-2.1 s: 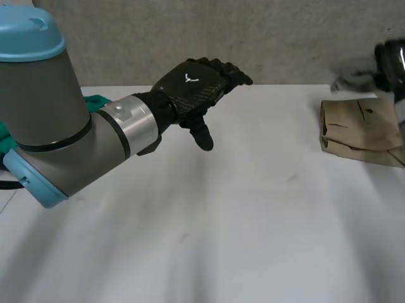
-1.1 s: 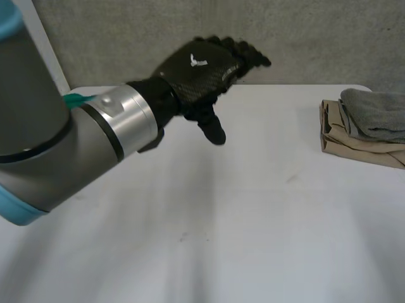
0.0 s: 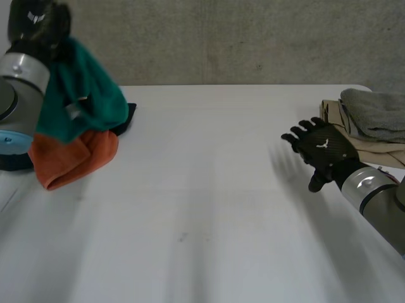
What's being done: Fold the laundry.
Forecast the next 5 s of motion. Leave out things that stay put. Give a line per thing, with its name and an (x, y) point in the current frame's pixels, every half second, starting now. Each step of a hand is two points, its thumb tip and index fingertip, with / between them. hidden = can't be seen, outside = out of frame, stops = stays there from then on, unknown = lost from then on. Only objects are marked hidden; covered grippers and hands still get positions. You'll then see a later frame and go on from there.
green towel: (77, 96) (150, 133) (223, 170) (229, 178) (234, 186) (235, 190) (237, 189) (241, 179) (246, 161) (222, 177) (211, 172)
left robot hand: (66, 58)/(68, 44) (129, 109)/(135, 92) (192, 159)/(202, 140) (196, 192)/(211, 163) (200, 226)/(219, 185) (210, 243)/(238, 205) (215, 233)/(240, 202) (196, 202)/(215, 174) (149, 162)/(156, 140) (153, 153)/(160, 131) (142, 127)/(146, 109)
right robot hand: (312, 189)/(283, 136) (301, 169)/(279, 131) (290, 149)/(276, 126) (295, 158)/(280, 134) (300, 166)/(285, 142) (300, 173)/(285, 150) (298, 178)/(284, 157) (301, 160)/(289, 138) (308, 114)/(302, 93) (296, 150)/(284, 99) (266, 190)/(249, 147)

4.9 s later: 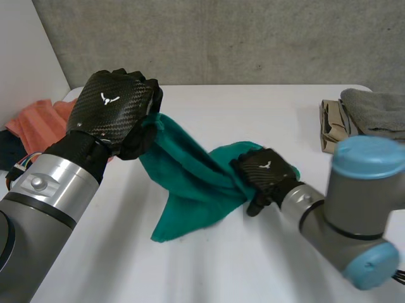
green towel: (208, 177) (227, 148) (219, 163) (211, 178) (209, 146) (215, 89) (221, 32) (219, 129) (220, 176) (220, 167) (219, 164)
left robot hand: (152, 134)/(156, 116) (103, 101)/(106, 82) (115, 121)/(119, 102) (128, 140)/(133, 123) (125, 136)/(130, 119) outside outside (85, 149)/(97, 132) (99, 171)/(113, 152) (119, 142)/(127, 124) (124, 143)/(135, 102)
right robot hand: (251, 213)/(233, 165) (325, 98)/(314, 76) (307, 138)/(292, 119) (288, 178)/(270, 162) (292, 169)/(278, 155) outside outside (347, 139)/(335, 124) (341, 167)/(328, 148) (319, 135)/(309, 115) (322, 141)/(312, 103)

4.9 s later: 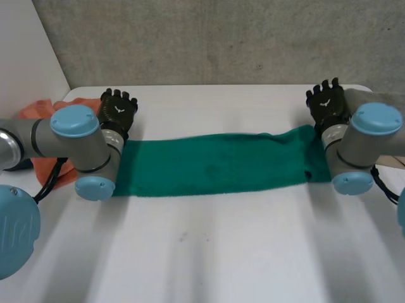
green towel: (219, 164) (219, 164) (233, 168) (247, 172) (230, 177) (232, 178) (227, 180) (218, 182) (209, 185) (202, 182) (204, 167)
left robot hand: (125, 139)/(135, 101) (118, 158)/(134, 106) (115, 163)/(129, 108) (113, 168)/(125, 109) (116, 166)/(129, 107) (145, 167)/(163, 107) (160, 180)/(174, 121) (171, 194)/(179, 139) (181, 209)/(184, 157) (199, 185)/(223, 131) (210, 161)/(251, 104)
right robot hand: (318, 131)/(309, 93) (342, 180)/(327, 141) (309, 159)/(291, 127) (276, 138)/(255, 113) (206, 158)/(189, 132) (277, 185)/(262, 162) (283, 193)/(267, 163) (264, 196)/(245, 157) (245, 199)/(223, 151) (230, 201)/(210, 162) (224, 184)/(207, 153)

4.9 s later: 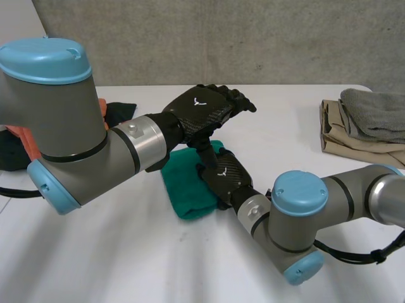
green towel: (197, 181) (230, 110) (297, 108) (364, 106) (377, 105) stops
orange towel: (65, 141) (65, 141) (65, 141) (65, 141) (65, 141) (65, 141) (113, 157) (173, 177) (233, 198) (234, 198) (213, 159)
left robot hand: (213, 166)/(254, 110) (202, 143)/(239, 80) (207, 146)/(247, 83) (212, 150)/(255, 86) (206, 107)/(242, 25) (88, 136)/(107, 86) (94, 159)/(110, 114) (137, 174)/(155, 125) (180, 189)/(201, 136) (193, 209)/(216, 170) (164, 147)/(175, 120)
right robot hand: (218, 203)/(199, 170) (248, 109)/(235, 83) outside outside outside (309, 169)/(284, 114) (312, 178)/(285, 123) (316, 189)/(287, 134) (320, 200)/(288, 145) (310, 232)/(280, 188) (312, 183)/(299, 154)

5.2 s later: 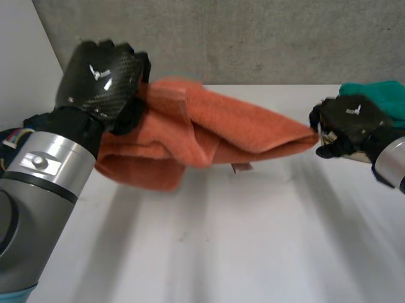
orange towel: (197, 133) (197, 155) (206, 158) (217, 130) (220, 119) (224, 143) (223, 150) (225, 151) (225, 150) (219, 151) (210, 149)
left robot hand: (140, 109)/(146, 85) (159, 128)/(166, 106) (138, 125)/(137, 103) (94, 77)/(84, 54) (106, 74)/(102, 54) (116, 163)/(120, 141) (129, 193)/(145, 159) (119, 177)/(131, 148) (113, 153)/(120, 131) (90, 133)/(94, 115) (66, 133)/(66, 111)
right robot hand: (319, 152)/(313, 128) (286, 175)/(275, 153) (299, 163)/(286, 142) (341, 101)/(330, 78) (319, 93)/(307, 68) (297, 166)/(281, 139) (293, 184)/(276, 155) (310, 192)/(293, 153) (321, 194)/(311, 160) (320, 157)/(313, 137) (361, 113)/(340, 92)

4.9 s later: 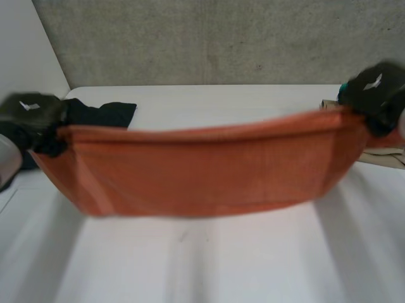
orange towel: (211, 167) (205, 77) (207, 101) (211, 139) (209, 160) (207, 186) (211, 170) (214, 173) (216, 175) (239, 179) (205, 179)
left robot hand: (65, 146)/(65, 124) (73, 81)/(73, 58) (85, 106)/(87, 87) (82, 136)/(85, 121) (77, 154)/(85, 136) (83, 177)/(95, 154) (102, 156)/(111, 132) (113, 170)/(127, 127) (123, 181)/(140, 124) (112, 171)/(124, 111) (95, 168)/(107, 103)
right robot hand: (366, 124)/(343, 104) (341, 71)/(328, 44) (314, 120)/(307, 94) (311, 168)/(308, 151) (325, 175)/(316, 160) (330, 176)/(313, 158) (309, 149)/(298, 129) (323, 176)/(311, 151) (336, 189)/(325, 173) (346, 150)/(334, 128) (173, 178)/(165, 158)

